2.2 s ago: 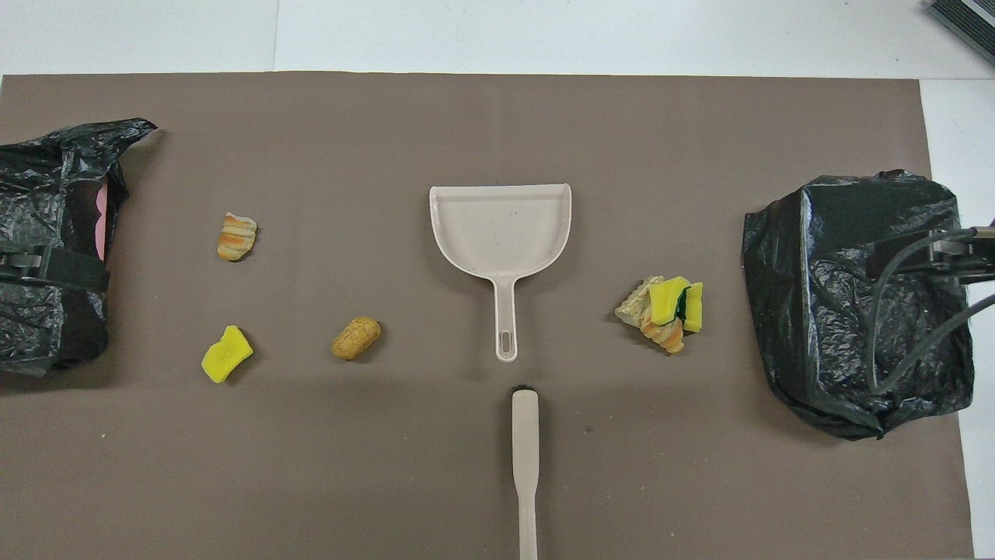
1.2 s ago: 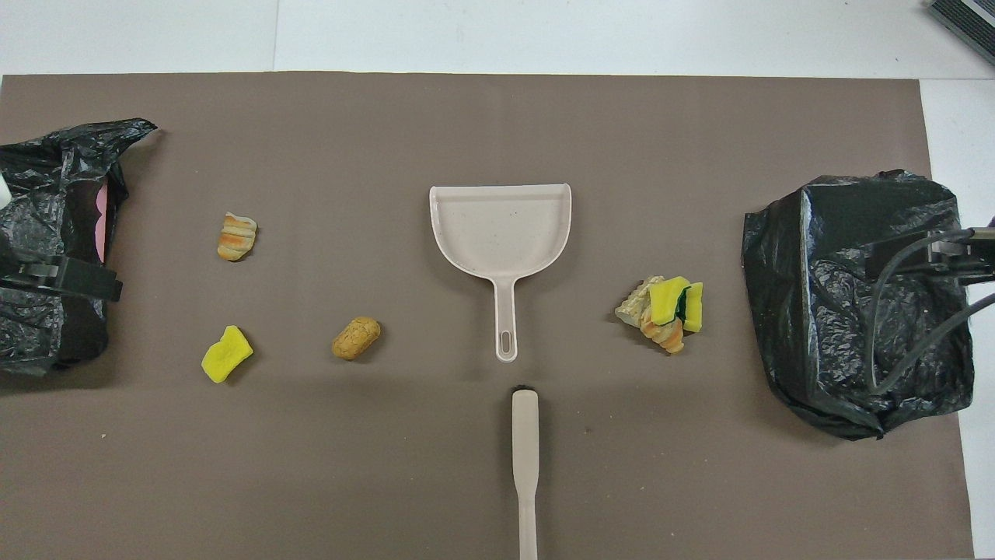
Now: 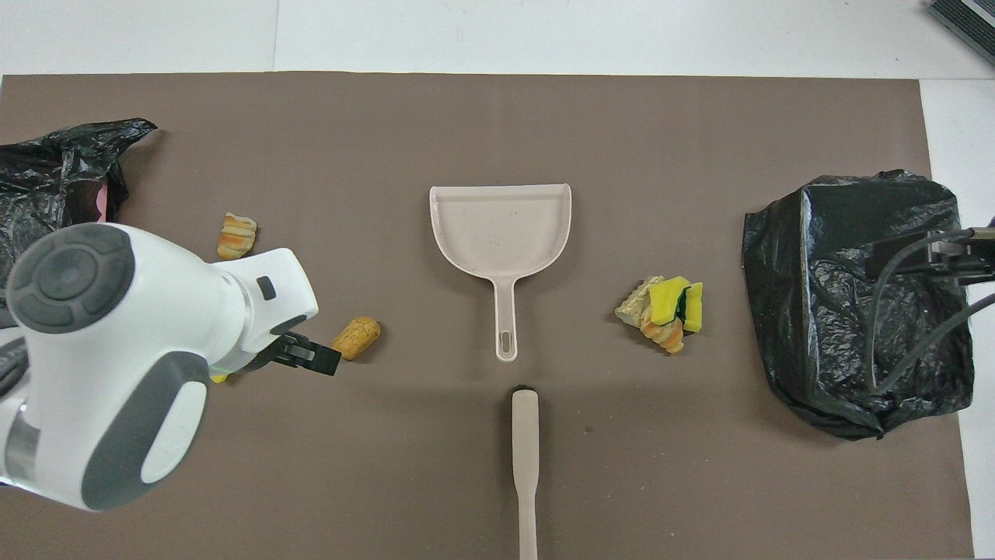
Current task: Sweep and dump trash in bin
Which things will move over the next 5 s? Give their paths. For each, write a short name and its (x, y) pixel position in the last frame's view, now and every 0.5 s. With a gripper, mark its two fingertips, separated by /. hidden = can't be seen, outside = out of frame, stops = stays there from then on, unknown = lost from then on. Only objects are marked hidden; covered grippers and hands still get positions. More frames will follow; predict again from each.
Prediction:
beige hand brush: (525, 484) (525, 484) (525, 484) (525, 484) (525, 484) (532, 485) (538, 480) (501, 442) (416, 368) (316, 302) (240, 253)
robot's left gripper: (328, 359)/(261, 338) (411, 406)/(345, 389) (503, 472)/(439, 460) (555, 531)/(492, 518) (569, 550)/(511, 536) (559, 545)/(515, 535) (543, 534)/(526, 531) (518, 501)/(499, 500) (425, 427)/(404, 427) (316, 353)/(297, 350) (230, 304)/(213, 299)
robot's right gripper: (958, 273)/(871, 267) (958, 273)/(871, 267) (958, 273)/(871, 267) (958, 273)/(871, 267) (958, 273)/(871, 267) (958, 273)/(871, 267) (958, 273)/(871, 267) (955, 276)/(868, 271) (907, 285)/(820, 288) (751, 278)/(675, 272) (549, 318)/(487, 298)

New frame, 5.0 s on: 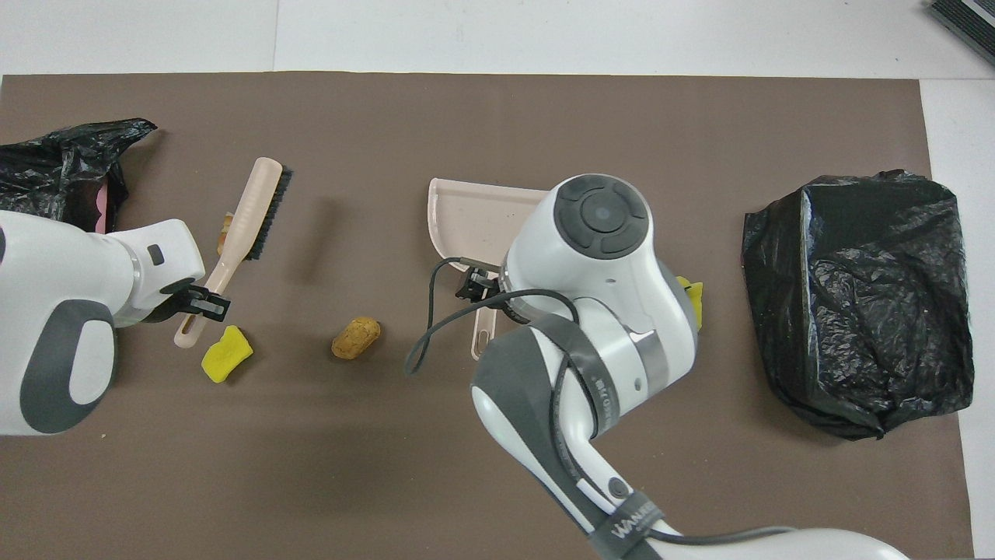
beige hand brush: (233, 249) (177, 230) (197, 253) (257, 301) (242, 296) (172, 328) (154, 378) (178, 412) (223, 388) (257, 363) (266, 352)
beige dustpan: (496, 250) (496, 250) (496, 250) (496, 250) (495, 253) (505, 250) (498, 287) (479, 335) (452, 350) (431, 362) (430, 362)
striped croissant piece: (236, 236) (236, 236) (250, 249) (302, 291) (315, 297) (317, 297) (317, 297) (318, 296) (325, 291) (331, 287) (348, 286)
yellow sponge piece: (227, 353) (227, 353) (227, 353) (227, 353) (227, 353) (227, 353) (227, 353) (235, 350) (272, 334) (302, 320) (319, 319)
robot's left gripper: (224, 302)/(206, 296) (152, 270)/(136, 264) (174, 299)/(161, 292) (244, 352)/(229, 345) (254, 352)/(237, 350) (170, 376)/(152, 377) (161, 441)/(143, 445) (196, 466)/(177, 471) (243, 440)/(225, 442) (258, 413)/(241, 411) (247, 393)/(230, 388)
robot's right gripper: (540, 323)/(479, 303) (515, 331)/(458, 315) (515, 325)/(459, 310) (508, 326)/(471, 316) (496, 324)/(476, 320) (536, 318)/(515, 323) (590, 357)/(574, 373) (566, 372)/(557, 392) (524, 391)/(515, 410) (516, 394)/(507, 413) (516, 394)/(506, 412)

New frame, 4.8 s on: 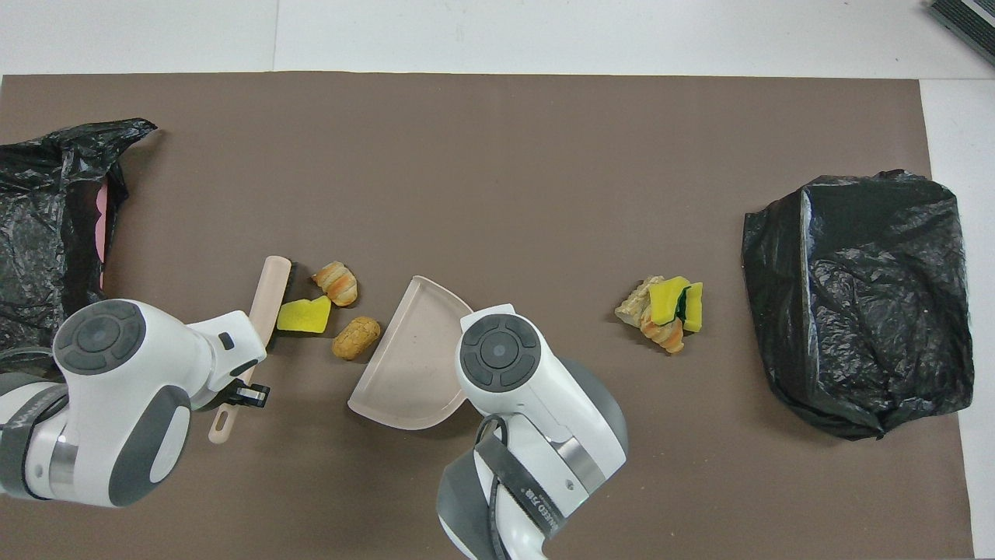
beige hand brush: (252, 347) (294, 361) (340, 390) (356, 408) (283, 353) (292, 361) (380, 410) (418, 434) (431, 439) stops
beige dustpan: (431, 362) (429, 361) (427, 361) (430, 360) (444, 337) (544, 263) (700, 250) (872, 282) (951, 300) (966, 306) (967, 310)
striped croissant piece: (336, 283) (372, 290) (405, 298) (423, 298) (443, 273) (548, 197) (693, 182) (837, 221) (906, 241) (893, 258) (839, 275)
yellow sponge piece: (303, 314) (350, 329) (394, 352) (420, 372) (443, 342) (539, 272) (693, 258) (868, 294) (941, 306) (902, 309) (872, 316)
brown nugget: (356, 338) (382, 352) (414, 381) (432, 397) (452, 369) (544, 302) (698, 291) (881, 325) (952, 339) (878, 356) (835, 348)
robot's left gripper: (246, 396)/(229, 392) (267, 404)/(251, 397) (342, 472)/(329, 461) (336, 459)/(322, 449) (264, 406)/(248, 400) (297, 416)/(278, 415) (391, 464)/(373, 463) (431, 482)/(414, 484) (433, 433)/(377, 444) (352, 339)/(294, 348) (245, 279)/(181, 274)
robot's right gripper: (516, 394)/(506, 413) (515, 394)/(506, 412) (510, 399)/(500, 417) (510, 398)/(500, 417) (523, 379)/(512, 397) (635, 323)/(619, 340) (803, 309)/(788, 327) outside outside outside outside

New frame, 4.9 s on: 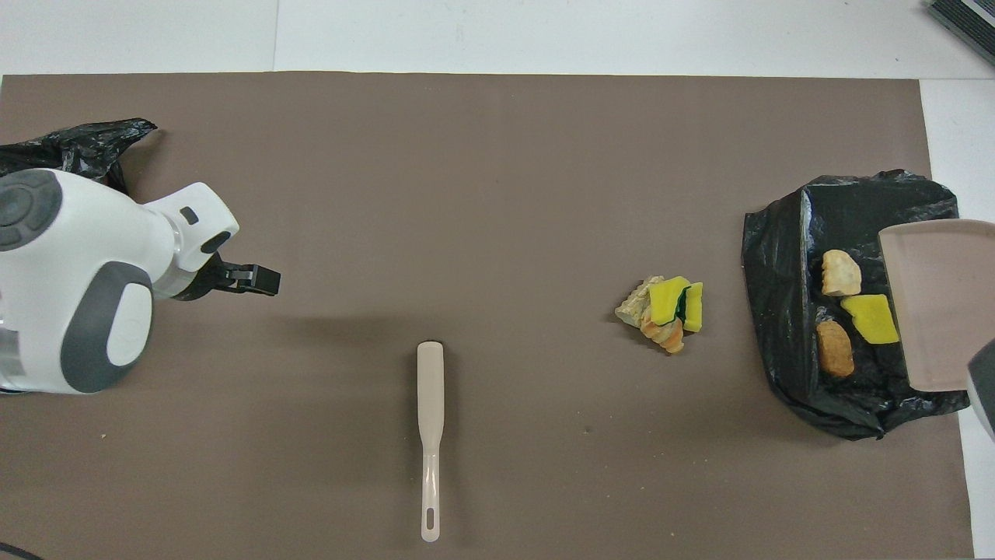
beige dustpan: (964, 306) (977, 325) (880, 331) (749, 302) (615, 263) (506, 225) (449, 206) stops
robot's left gripper: (270, 287)/(209, 283) (156, 268)/(81, 264) (109, 288)/(23, 287) stops
robot's right gripper: outside outside outside (870, 360)/(852, 383) (661, 352)/(637, 361) (513, 287)/(491, 288) (458, 268)/(437, 267) (463, 265)/(440, 263) (485, 267)/(424, 267) (486, 340)/(417, 351) (453, 464)/(387, 475)

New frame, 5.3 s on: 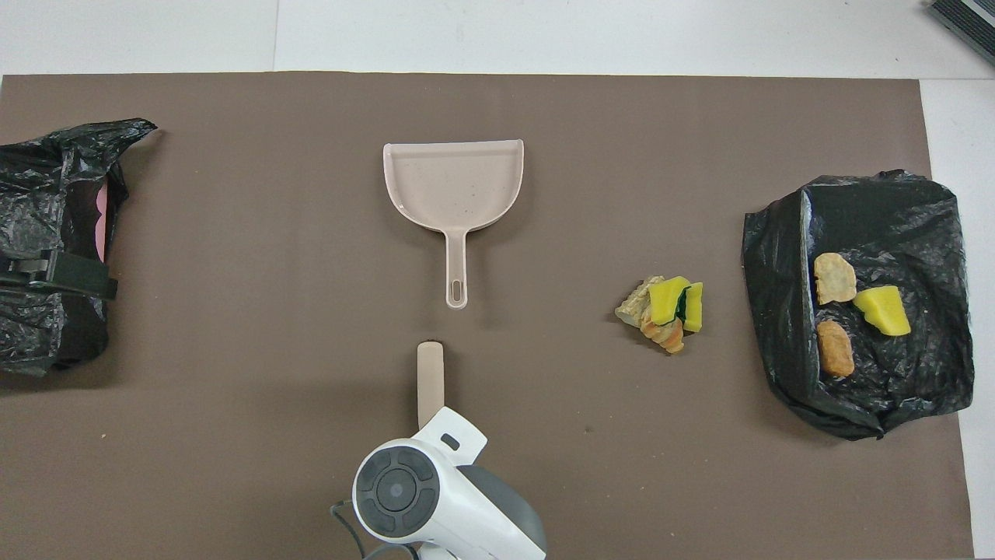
beige hand brush: (431, 439) (431, 439) (428, 441) (466, 437) (546, 418) (685, 368) (757, 335) (749, 340) (722, 349) (717, 350) (736, 348)
robot's left gripper: (107, 288)/(21, 288) (107, 288)/(21, 288) (107, 288)/(21, 288) (107, 288)/(21, 288) (107, 288)/(21, 288) (107, 288)/(21, 288) (107, 288)/(21, 288) (139, 283)/(53, 277) (289, 272)/(217, 255) (400, 262)/(337, 253) (476, 275)/(418, 275)
robot's right gripper: (460, 481)/(399, 491) (461, 480)/(405, 489) (441, 486)/(423, 489) (454, 497)/(437, 500) (560, 490)/(539, 490) (718, 421)/(696, 423) (790, 386)/(769, 390) (773, 385)/(755, 389) (732, 396)/(714, 399) (749, 391)/(730, 395) (775, 388)/(756, 392)

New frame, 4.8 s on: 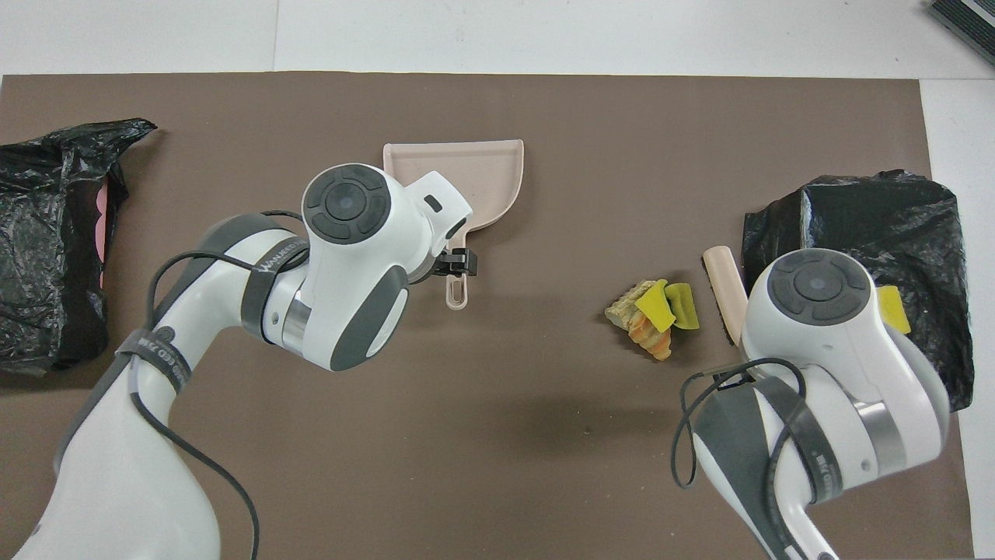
beige hand brush: (743, 342) (723, 359) (695, 363) (670, 364) (677, 368) (684, 386) (662, 407) (584, 420) (526, 411) (562, 385) (613, 358)
beige dustpan: (454, 207) (454, 207) (442, 187) (428, 164) (423, 172) (428, 237) (437, 295) (461, 311) (470, 314) stops
pale bread chunk: (628, 305) (628, 305) (610, 311) (590, 319) (586, 320) (586, 320) (583, 319) (544, 305) (544, 293) stops
orange pastry piece: (650, 338) (650, 338) (633, 343) (613, 349) (609, 350) (609, 350) (603, 349) (535, 334) (504, 335) (494, 338) (494, 338)
yellow sponge piece: (655, 305) (655, 305) (635, 309) (612, 313) (614, 319) (614, 319) (610, 318) (570, 303) (537, 277) (530, 271) (530, 271)
yellow-green sponge piece: (682, 305) (681, 305) (658, 306) (634, 308) (636, 317) (637, 317) (629, 318) (574, 321) (554, 316) (574, 296) (580, 302)
robot's left gripper: (458, 269)/(398, 266) (481, 278)/(436, 278) (465, 262)/(446, 263) (417, 230)/(398, 226) (361, 228)/(348, 213) (346, 249)/(344, 230) (359, 293)/(362, 274) (386, 324)/(386, 305) stops
robot's right gripper: (773, 386)/(754, 390) (744, 401)/(726, 405) (684, 424)/(666, 427) (684, 411)/(666, 413) (694, 412)/(676, 414) (708, 431)/(690, 432) (681, 450)/(663, 450) (593, 468)/(576, 468) (523, 464)/(506, 461) (583, 437)/(564, 435) (664, 393)/(648, 401)

